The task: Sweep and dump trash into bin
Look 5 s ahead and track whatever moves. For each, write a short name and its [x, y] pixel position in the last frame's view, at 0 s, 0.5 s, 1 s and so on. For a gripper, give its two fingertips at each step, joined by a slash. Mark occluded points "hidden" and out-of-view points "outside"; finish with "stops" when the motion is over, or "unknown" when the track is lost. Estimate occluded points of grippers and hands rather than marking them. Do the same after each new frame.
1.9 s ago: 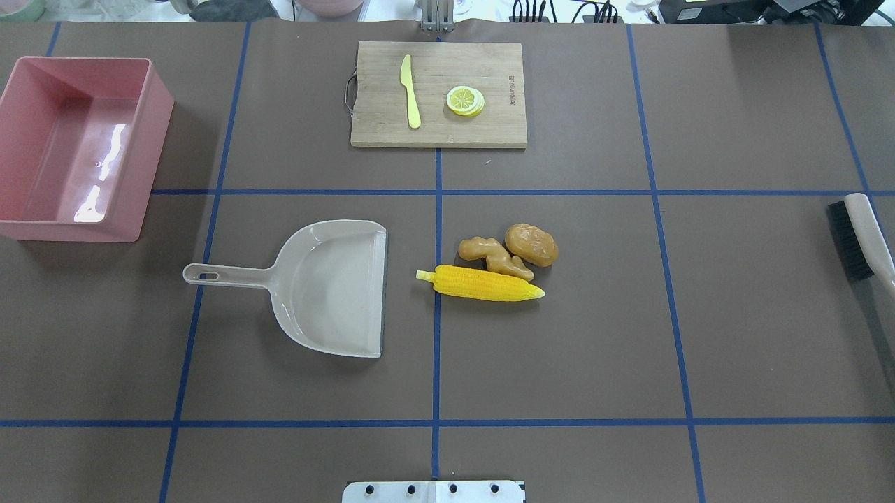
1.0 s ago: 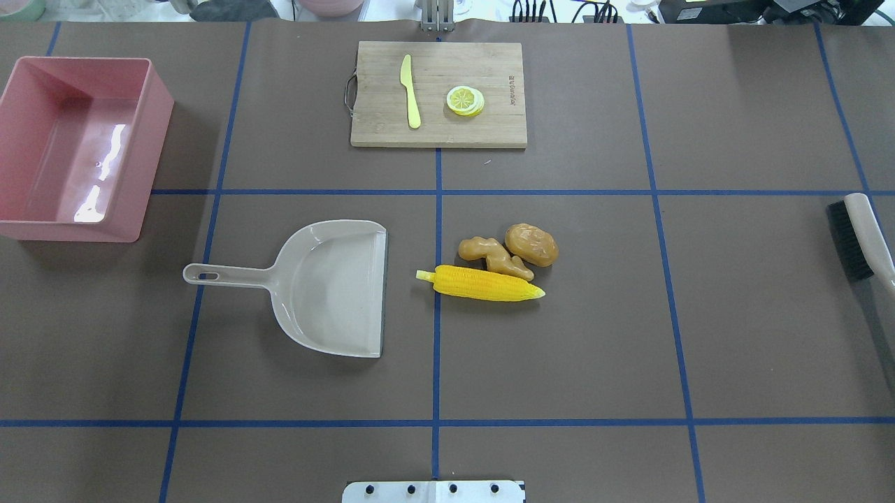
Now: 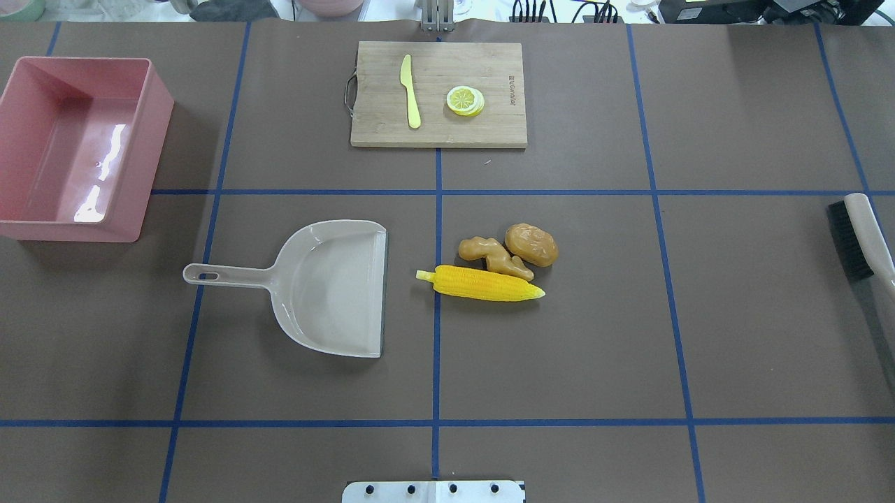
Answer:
robot's left gripper: outside outside outside/[18, 119] [108, 147]/[148, 180] [198, 212]/[220, 262] [201, 216]/[200, 272] [214, 223]/[205, 277] [230, 240]/[218, 292] [233, 249]/[221, 301] [234, 255]/[222, 305] [238, 263]/[230, 308]
robot's right gripper: outside outside outside outside outside [889, 310]/outside stops

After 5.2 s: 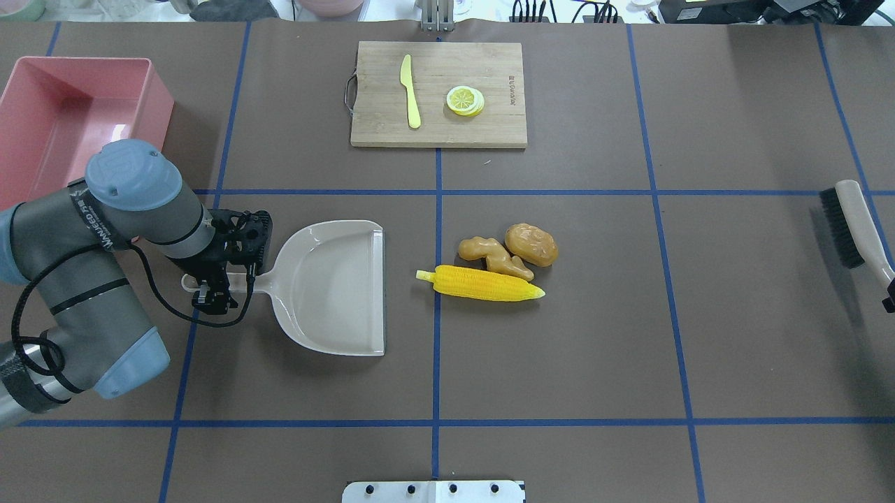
beige dustpan: [316, 286] [315, 287] [309, 279] [294, 257] [309, 242] [328, 247] [337, 256] [346, 262] stops
beige brush with black bristles: [861, 242] [835, 225] [787, 209] [758, 201] [737, 193] [733, 195] [723, 197] [710, 204] [687, 218] [636, 252] [569, 258]
robot's left gripper: [239, 265]/[232, 307] [236, 274]/[231, 304] [224, 277]/[222, 294] [205, 259]/[204, 276] [219, 241]/[218, 258] [243, 238]/[241, 255] [252, 244]/[249, 260] [262, 249]/[258, 265] stops
robot's right gripper: [884, 309]/outside [862, 297]/[877, 295] [806, 272]/[818, 271] [772, 264]/[784, 263] [758, 256]/[770, 255] [759, 260]/[771, 258] [753, 262]/[764, 259] [740, 269]/[750, 269] [730, 284]/[741, 286] [652, 319]/[664, 321] [574, 322]/[586, 323]

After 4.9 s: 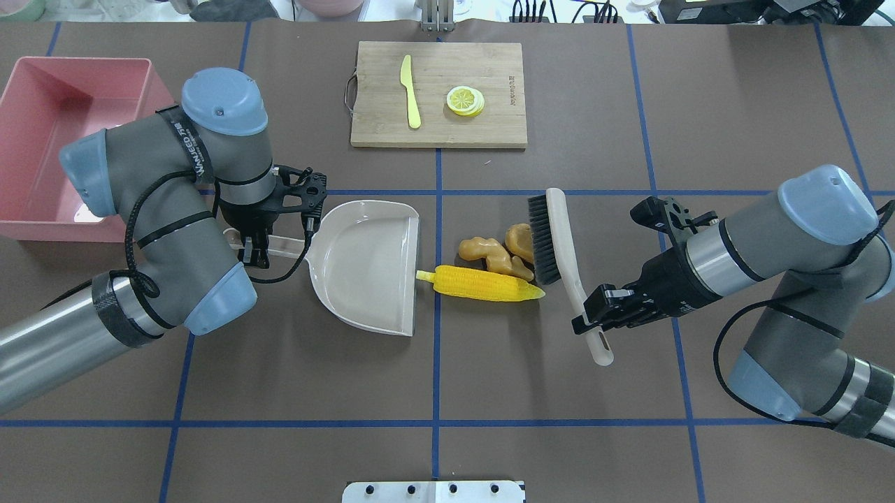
beige brush with black bristles: [562, 261] [603, 242] [602, 260] [568, 286] [542, 291] [516, 295] [490, 299] [463, 289] [444, 284] [453, 260] [521, 268]
yellow corn cob: [482, 284] [482, 284] [482, 284] [481, 285] [474, 298] [467, 312] [460, 325] stops
tan ginger root: [495, 257] [495, 257] [495, 257] [488, 261] [471, 269] [455, 276] [438, 284] [430, 285] stops
brown potato: [531, 245] [531, 245] [531, 245] [517, 245] [492, 245] [466, 245] [441, 246] [406, 238] [388, 242] stops
robot's right gripper: [575, 327]/[587, 328] [621, 307]/[631, 307] [623, 323]/[634, 323] [588, 349]/[599, 349] [571, 364]/[583, 364] [535, 368]/[547, 369] [504, 363]/[517, 364] [471, 354]/[485, 355] [447, 353]/[461, 354] [460, 325]/[475, 327] [546, 328]/[560, 331]

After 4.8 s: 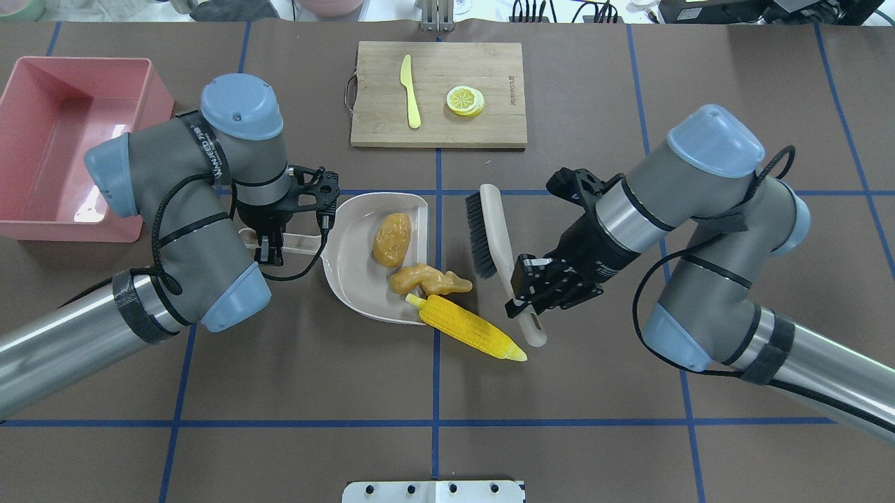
beige brush with black bristles: [496, 251] [553, 289] [556, 330] [553, 366] [561, 400] [558, 440] [526, 433] [501, 400] [482, 366] [523, 330] [565, 293]
yellow corn cob: [467, 327] [467, 327] [467, 327] [468, 327] [470, 328] [472, 326] [474, 323] [477, 310] [479, 298] [478, 280] [476, 263]
tan ginger root: [429, 281] [429, 281] [429, 281] [429, 281] [431, 281] [434, 276] [435, 274] [433, 267] [432, 260] stops
robot's right gripper: [507, 315]/[521, 318] [569, 348]/[582, 352] [563, 390]/[578, 395] [553, 425]/[570, 433] [564, 460]/[581, 469] outside [527, 496]/outside [473, 451]/[491, 460] [466, 421]/[484, 429] [511, 362]/[528, 372] [567, 344]/[582, 352]

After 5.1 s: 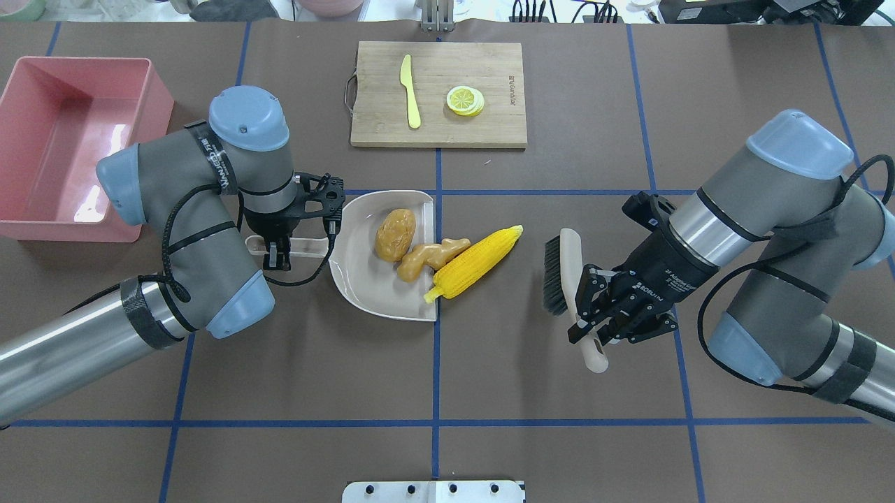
beige brush with black bristles: [569, 289] [581, 252] [589, 265] [557, 290] [525, 315] [509, 323] [519, 301] [509, 282] [496, 275] [487, 271] [477, 264]
yellow corn cob: [475, 261] [475, 261] [475, 261] [475, 261] [474, 260] [473, 260] [472, 259] [468, 258] [464, 257] [455, 254] [449, 253]
robot's right gripper: [569, 341]/[584, 349] [591, 308]/[604, 312] [585, 333]/[597, 338] [539, 385]/[551, 389] [502, 397]/[516, 401] [499, 392]/[513, 396] [509, 363]/[523, 367] [495, 344]/[508, 349] [482, 338]/[495, 343] [469, 333]/[483, 338] [455, 329]/[468, 335]

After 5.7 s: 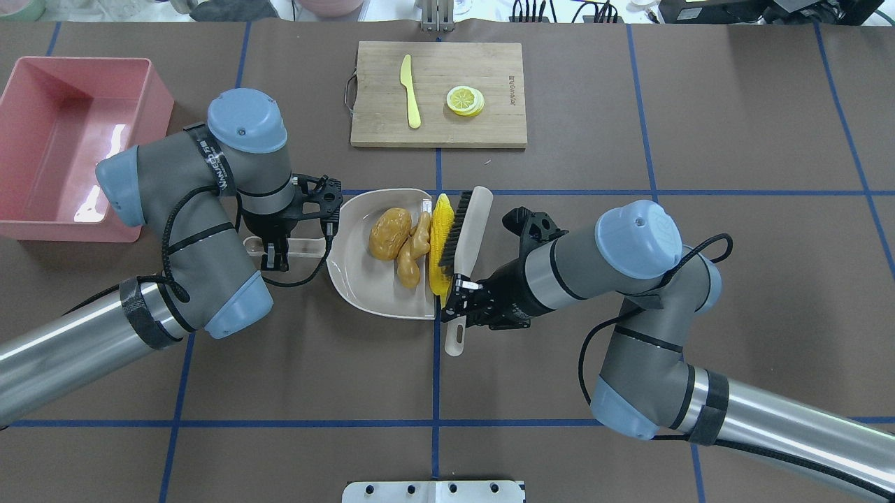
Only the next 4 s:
beige brush with black bristles: [463, 254] [508, 254] [525, 286] [516, 296] [485, 284] [462, 271] [455, 264] [448, 261] [441, 258]
yellow corn cob: [442, 250] [478, 250] [485, 247] [481, 247] [451, 239] [433, 235] [428, 233] [422, 225] [417, 217]
tan ginger root: [414, 250] [414, 250] [414, 249] [411, 247] [409, 248] [404, 247] [399, 247] [392, 242] [385, 237]
brown potato: [389, 233] [389, 233] [388, 232] [385, 231] [381, 232] [379, 232] [375, 231] [368, 229] [361, 227]
robot's right gripper: [442, 317]/[456, 323] [496, 314]/[509, 320] [523, 351]/[534, 354] [515, 361]/[525, 363] [482, 348]/[493, 351] [457, 337]/[469, 339] [446, 331]/[458, 333] [439, 328]/[451, 330] [429, 325]/[441, 327]

